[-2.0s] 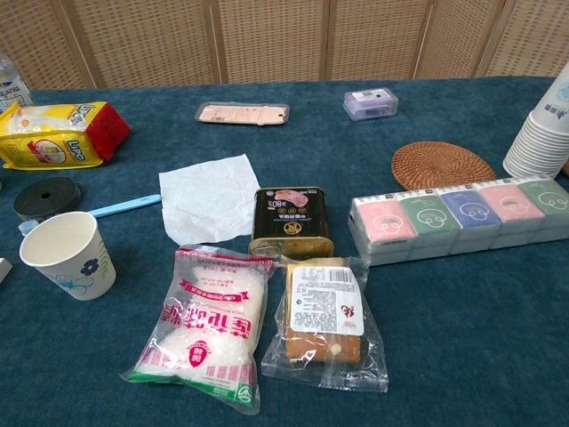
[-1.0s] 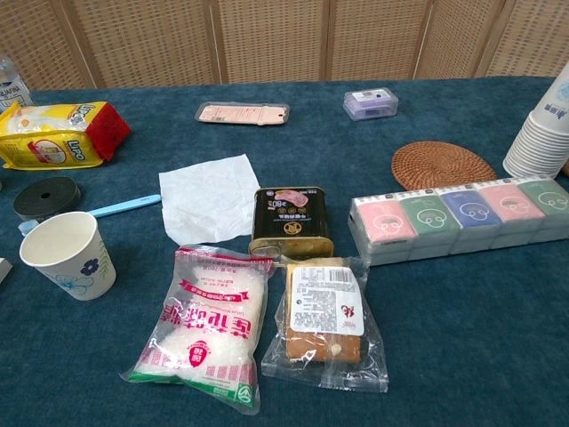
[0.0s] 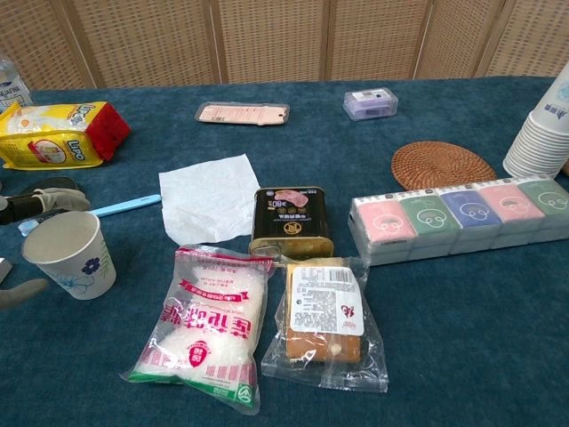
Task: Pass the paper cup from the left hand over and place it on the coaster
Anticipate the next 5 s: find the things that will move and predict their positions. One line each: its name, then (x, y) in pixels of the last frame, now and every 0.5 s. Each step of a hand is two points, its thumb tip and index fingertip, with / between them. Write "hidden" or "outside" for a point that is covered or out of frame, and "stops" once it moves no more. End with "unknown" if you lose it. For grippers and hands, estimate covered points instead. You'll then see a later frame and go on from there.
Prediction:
white paper cup with blue flowers: (71, 254) (70, 254) (69, 252) (67, 215) (98, 145) (174, 96) (245, 84) (301, 97) (337, 120) (353, 143) (362, 154)
left robot hand: (47, 284)/(90, 206) (68, 279)/(109, 201) (79, 270)/(115, 204) (81, 225)/(113, 176) (111, 147)/(139, 109) (185, 96)/(209, 65) (256, 85)/(276, 56) (313, 99)/(329, 68) (348, 125)/(363, 90) (362, 151)/(379, 111) (368, 160)/(391, 108)

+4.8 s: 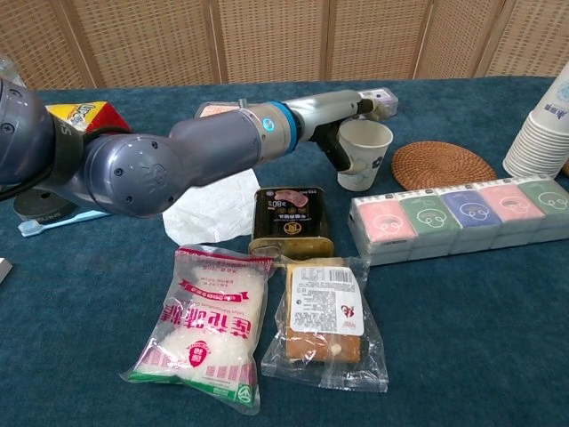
left robot hand: (366, 165)/(388, 115) (370, 152)/(397, 97) (211, 88)/(209, 37) (116, 50)/(96, 1) outside outside outside outside outside outside outside
right robot hand: outside outside outside outside (525, 118)/(496, 8) (423, 124)/(371, 19) (361, 146)/(321, 61) (359, 162)/(325, 90) (356, 172)/(325, 109) (347, 172)/(319, 114) (342, 165)/(317, 125)

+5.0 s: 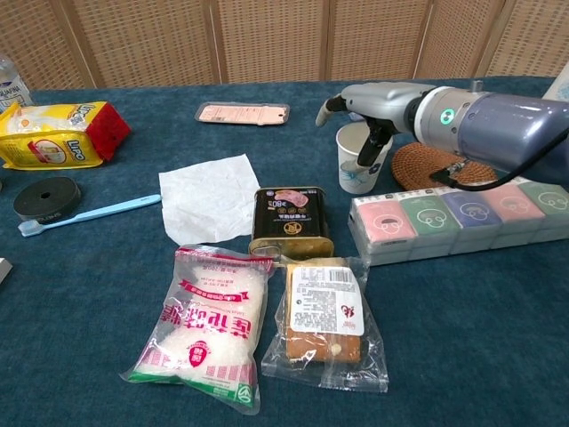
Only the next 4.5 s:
white paper cup with blue flowers: (363, 157) (366, 155) (392, 132) (435, 127) (451, 134) (456, 140) stops
right robot hand: (342, 165)/(317, 125) (344, 161)/(325, 133) (368, 135)/(351, 110) (410, 130)/(394, 106) (428, 138)/(410, 109) (437, 144)/(416, 102) (432, 139)/(409, 86) (432, 99)/(412, 33) (501, 52)/(508, 0) outside

